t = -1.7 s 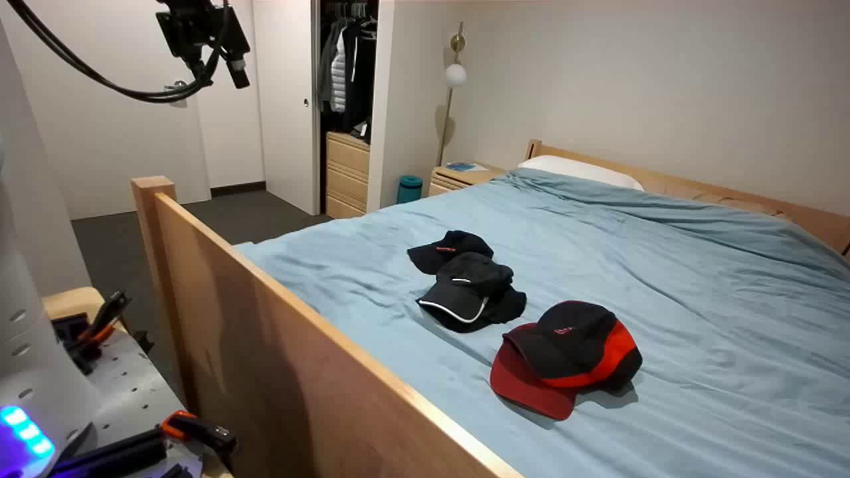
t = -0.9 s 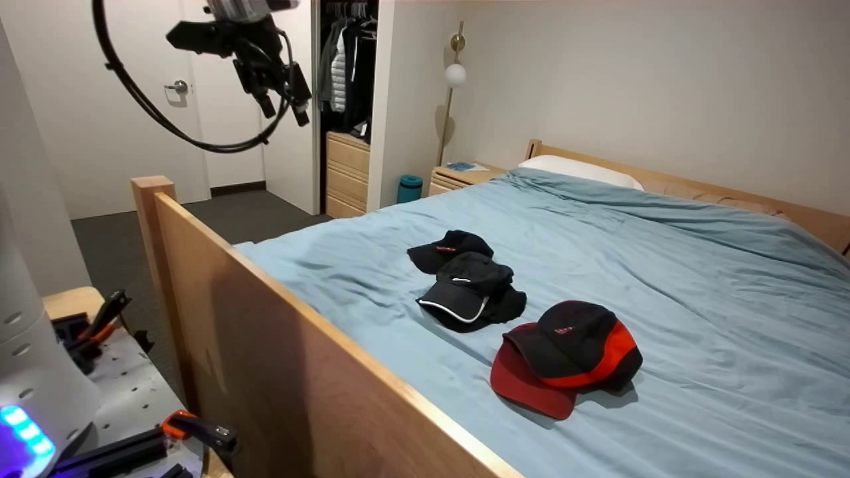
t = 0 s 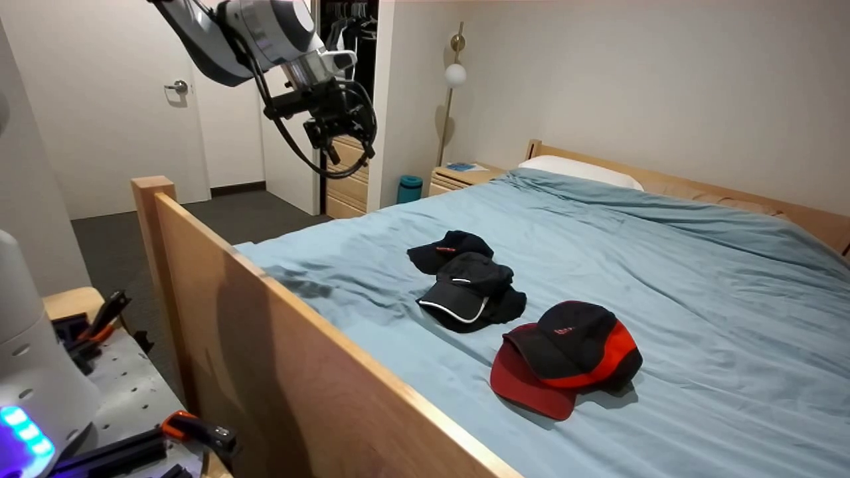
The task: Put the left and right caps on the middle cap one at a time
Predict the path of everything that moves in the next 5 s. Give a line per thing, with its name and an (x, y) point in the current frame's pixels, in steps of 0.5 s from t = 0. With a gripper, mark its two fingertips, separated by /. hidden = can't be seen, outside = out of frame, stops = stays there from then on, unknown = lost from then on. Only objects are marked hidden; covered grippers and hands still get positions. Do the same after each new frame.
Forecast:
black cap with red logo: (452, 252) (452, 252) (452, 252) (452, 252) (452, 252) (452, 252) (454, 250) (457, 246) (460, 242) (480, 219) (496, 202)
gripper: (371, 156)/(340, 162) (396, 184)/(365, 197) (399, 220)/(369, 227) (408, 223)/(380, 232) (419, 236)/(392, 247) (430, 240)/(405, 254) (439, 241)/(417, 256) (435, 245)/(423, 252) (441, 227)/(439, 228) (465, 189)/(463, 190) (478, 157)/(476, 158)

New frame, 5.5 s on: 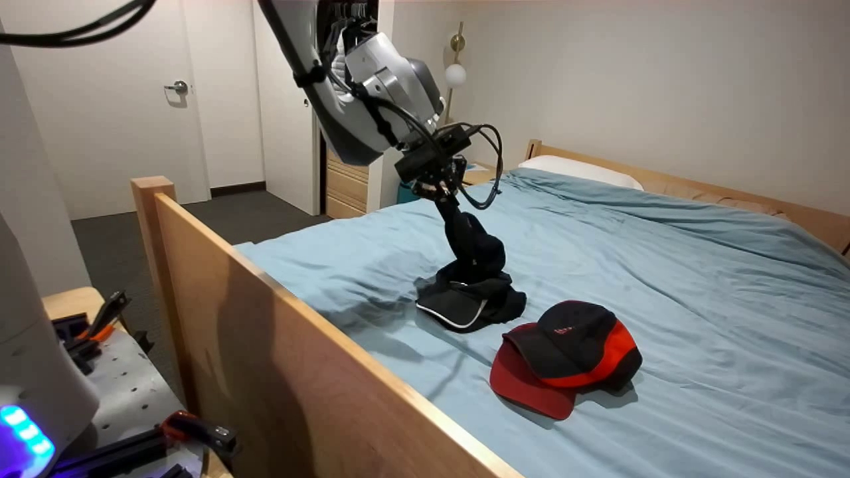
black cap with red logo: (473, 244) (449, 274) (437, 284) (420, 297) stops
gripper: (456, 204)/(454, 205) (431, 246)/(429, 247) (430, 268)/(427, 268) (465, 243)/(441, 242) (460, 213)/(422, 202) (450, 208)/(419, 191) (470, 212)/(439, 193) (545, 211)/(506, 199) (609, 250)/(553, 244) (606, 265)/(549, 260) (596, 306)/(540, 304)

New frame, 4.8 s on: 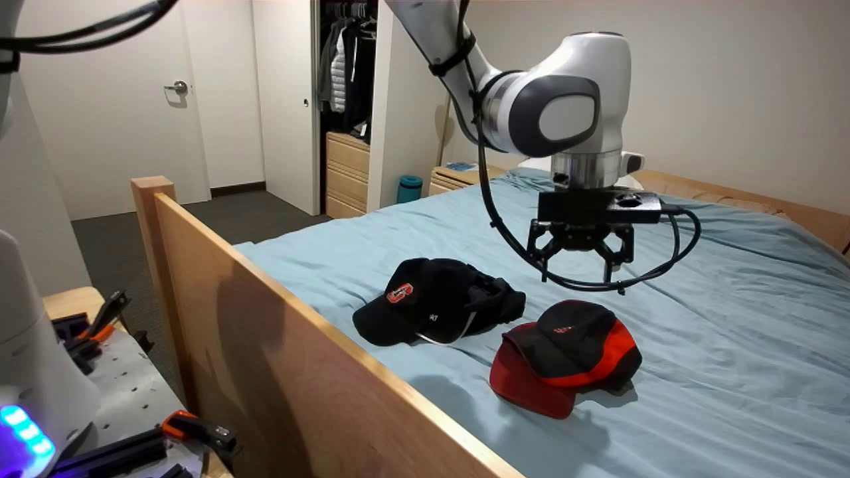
black and red two-tone cap: (576, 345) (576, 346) (576, 346) (576, 345) (576, 338) (575, 328) (549, 273) (516, 236) (481, 248) (453, 266) (444, 281)
dark red cap: (552, 370) (552, 370) (552, 370) (551, 370) (544, 365) (535, 360) (515, 339) (508, 331) stops
gripper: (604, 283)/(547, 279) (570, 330)/(518, 329) (555, 345)/(506, 347) (556, 343)/(509, 347) (559, 337)/(532, 339) (564, 313)/(557, 313) (560, 250)/(556, 250) (523, 213)/(519, 213) (483, 225)/(479, 225) (459, 245)/(455, 245) (447, 292)/(420, 296)

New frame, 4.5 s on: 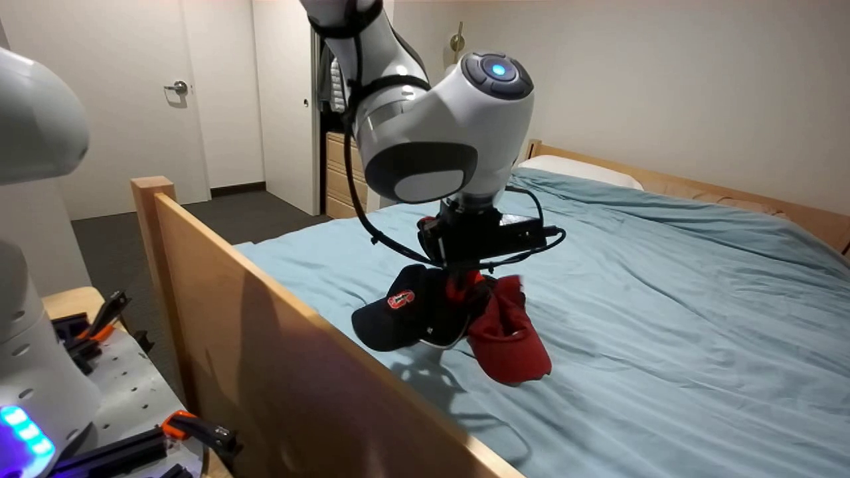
black and red two-tone cap: (452, 267) (444, 282) (436, 297) (430, 309) stops
gripper: (458, 247)/(454, 248) (446, 294)/(417, 298) (412, 304)/(363, 305) (504, 288)/(456, 294) (542, 303)/(497, 315) (542, 323)/(507, 343) (541, 334)/(513, 355) (527, 380)/(501, 406) (528, 372)/(498, 398) (522, 362)/(499, 394) (503, 324)/(492, 343)

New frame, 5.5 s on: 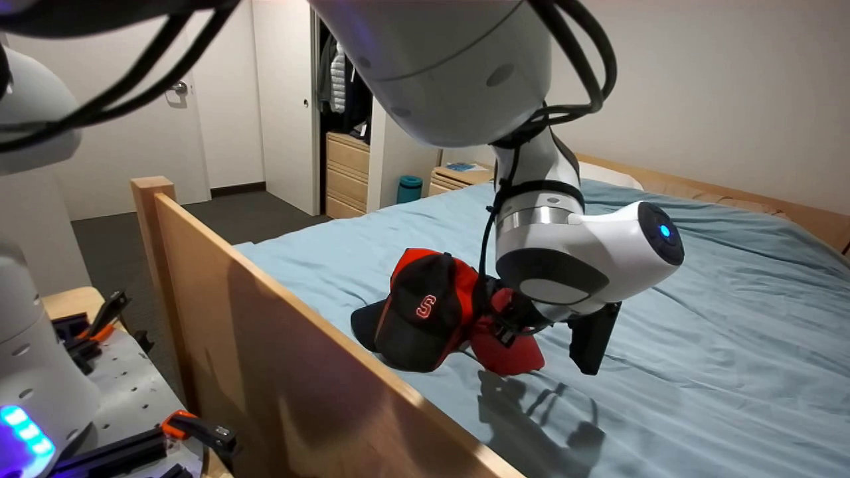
dark red cap: (506, 329) (506, 329) (506, 329) (507, 328) (526, 305) (535, 317) stops
gripper: (496, 322)/(491, 331) (501, 341)/(491, 369) (503, 335)/(489, 374) (504, 338)/(492, 369) (525, 297)/(510, 328) (544, 267)/(526, 296) (560, 229)/(538, 260) (542, 270)/(516, 302) (511, 290)/(485, 318) (520, 285)/(495, 312) (537, 286)/(513, 314)

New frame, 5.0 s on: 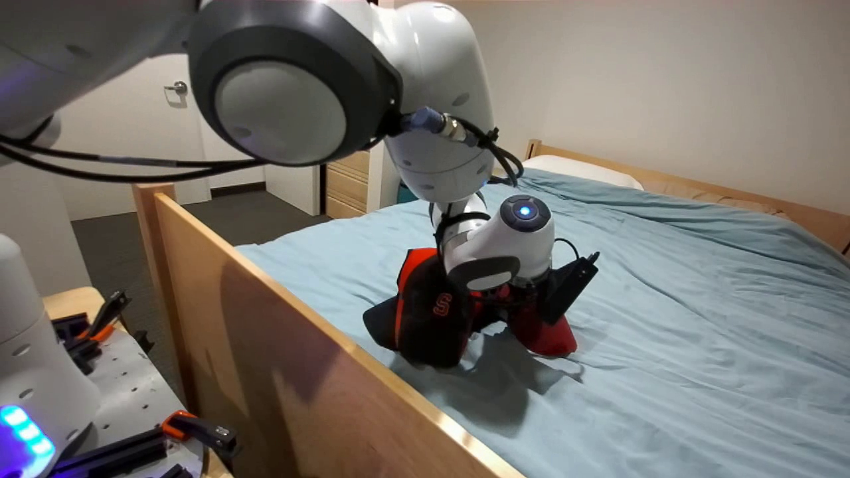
dark red cap: (539, 317) (546, 318) (554, 315) (569, 281) (551, 279) (515, 277) (486, 262) (458, 247) (434, 242) (420, 261) (406, 275)
gripper: (537, 286)/(513, 314) (525, 298)/(512, 313) (532, 298)/(530, 300) (561, 263)/(559, 264) (537, 257)/(535, 258) (505, 240)/(502, 241) (457, 228)/(455, 229) (447, 219)/(445, 219) (423, 200)/(421, 200) (405, 232)/(403, 232) (395, 240)/(393, 241)

